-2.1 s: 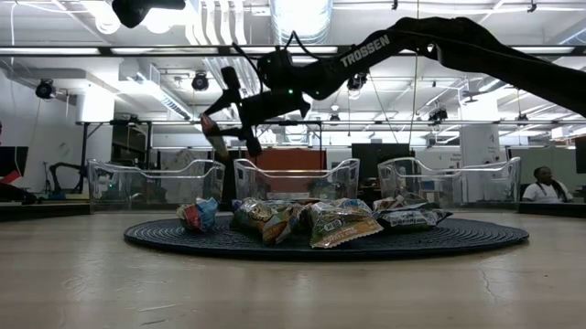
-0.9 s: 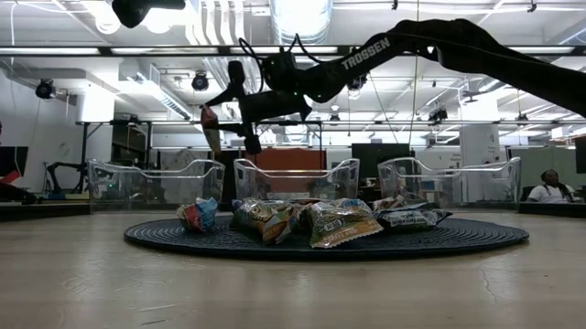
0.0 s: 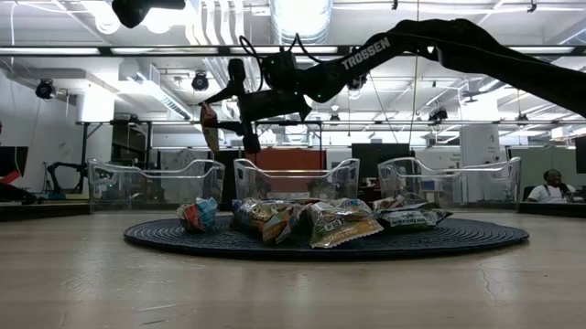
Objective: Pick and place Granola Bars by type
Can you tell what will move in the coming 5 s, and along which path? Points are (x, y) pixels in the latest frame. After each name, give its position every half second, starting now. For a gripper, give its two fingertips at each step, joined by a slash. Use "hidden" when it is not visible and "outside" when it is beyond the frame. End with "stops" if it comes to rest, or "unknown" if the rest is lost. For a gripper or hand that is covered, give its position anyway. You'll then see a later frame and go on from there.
red and tan wrapped granola bar: (210, 127) (206, 157) hidden hidden hidden hidden hidden hidden hidden hidden hidden
robot's left gripper: (185, 9)/(185, 9) (185, 9)/(185, 9) (187, 5)/(187, 5) (187, 5)/(187, 5) (187, 5)/(187, 5) (187, 5)/(187, 5) (187, 5)/(187, 5) outside outside outside (232, 2)/outside
robot's right gripper: (198, 102)/(202, 121) (198, 98)/(203, 125) (198, 90)/(201, 117) (199, 92)/(201, 106) (202, 88)/(202, 88) (230, 55)/(230, 55) (288, 8)/(288, 8) outside outside stops

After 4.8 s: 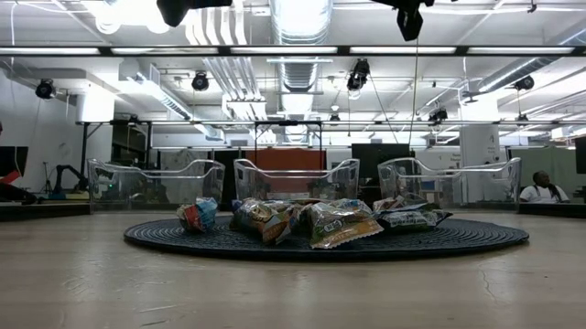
robot's left gripper: (231, 3)/outside outside (225, 16)/outside (208, 67)/(233, 55) (196, 97)/(227, 91) (179, 145)/(215, 142) (175, 171)/(211, 168) (188, 185)/(222, 182) (184, 196)/(218, 193) (183, 208)/(217, 206) (180, 214)/(215, 214)
robot's right gripper: outside outside outside (368, 17)/(368, 17) (370, 22)/(370, 22) (373, 27)/(373, 27) stops

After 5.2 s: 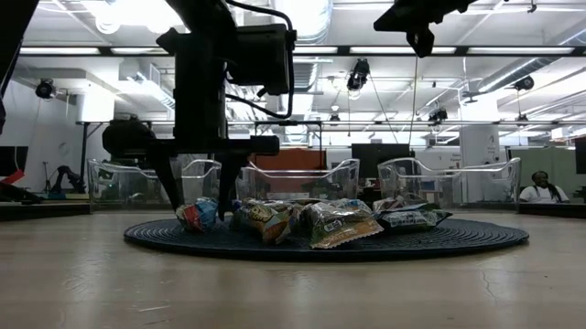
blue and red wrapped granola bar: (198, 215) (186, 214) (185, 211) (186, 210) (185, 209) (183, 197) (182, 170) (180, 142) (181, 136) (179, 155) (172, 162)
robot's left gripper: (180, 214)/(213, 214) (190, 214)/(202, 214) (194, 214)/(203, 213) (195, 211)/(204, 211) (195, 211)/(204, 211) (192, 186)/(197, 186) (192, 119)/(196, 119) (185, 115)/(188, 115) (184, 131)/(186, 131) (190, 156)/(192, 156) (180, 160)/(183, 160)

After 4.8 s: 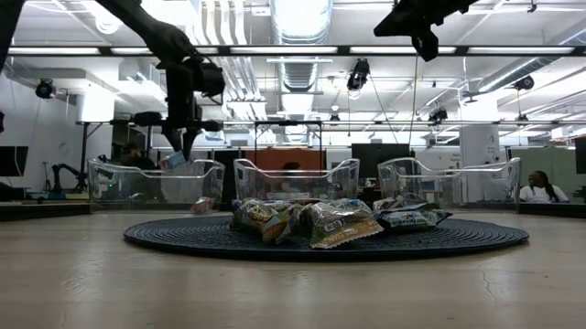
blue and red wrapped granola bar: (173, 161) (170, 164) (181, 171) (180, 198) (179, 206) stops
robot's left gripper: (180, 158)/(183, 159) (177, 167)/(179, 167) (187, 167)/(190, 167) (184, 168)/(197, 166) (193, 163)/(206, 161) (216, 139)/(216, 139) (250, 72)/(250, 72) (269, 36)/(269, 36) (263, 35)/(263, 35) (240, 24)/(240, 24) (227, 22)/(227, 22)
robot's right gripper: (374, 34)/(374, 34) (374, 34)/(374, 34) (374, 34)/(374, 34) (374, 34)/(374, 34) (374, 34)/(374, 34) (373, 34)/(374, 34) (373, 34)/(373, 34) (373, 34)/(374, 34) (373, 31)/(373, 31) (375, 6)/(375, 6) outside

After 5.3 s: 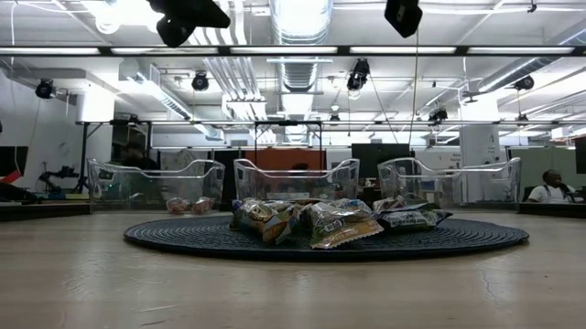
robot's right gripper: outside (377, 24)/(377, 24) (395, 43)/(394, 44) (403, 53)/(391, 64) (424, 100)/(401, 106) (407, 149)/(382, 148) (400, 176)/(371, 174) (395, 201)/(366, 199) (406, 205)/(375, 203) (409, 217)/(379, 215) (408, 221)/(384, 218)

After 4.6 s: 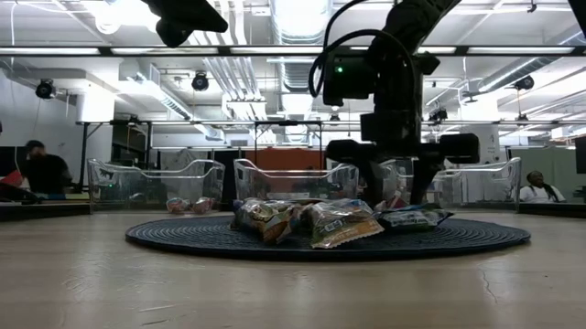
blue and red wrapped granola bar: (392, 207) (397, 208) (377, 175) (357, 142) (337, 109) (294, 54) (273, 39) (248, 48) (228, 64) (230, 71) (233, 35)
robot's left gripper: (224, 27)/(224, 27) (225, 27)/(225, 27) (225, 27)/(225, 27) (224, 26)/(224, 26) (224, 25)/(224, 25) (213, 14)/(213, 14) (210, 9)/(210, 9) (196, 11)/(196, 11) (193, 10)/(193, 10) (193, 13)/(193, 13) outside
robot's right gripper: (411, 220)/(382, 218) (407, 220)/(386, 219) (400, 220)/(392, 219) (399, 193)/(391, 193) (355, 124)/(350, 125) (307, 67)/(306, 69) (281, 50)/(282, 53) (258, 66)/(260, 69) (229, 70)/(231, 74) (232, 80)/(234, 83) (235, 45)/(236, 49)

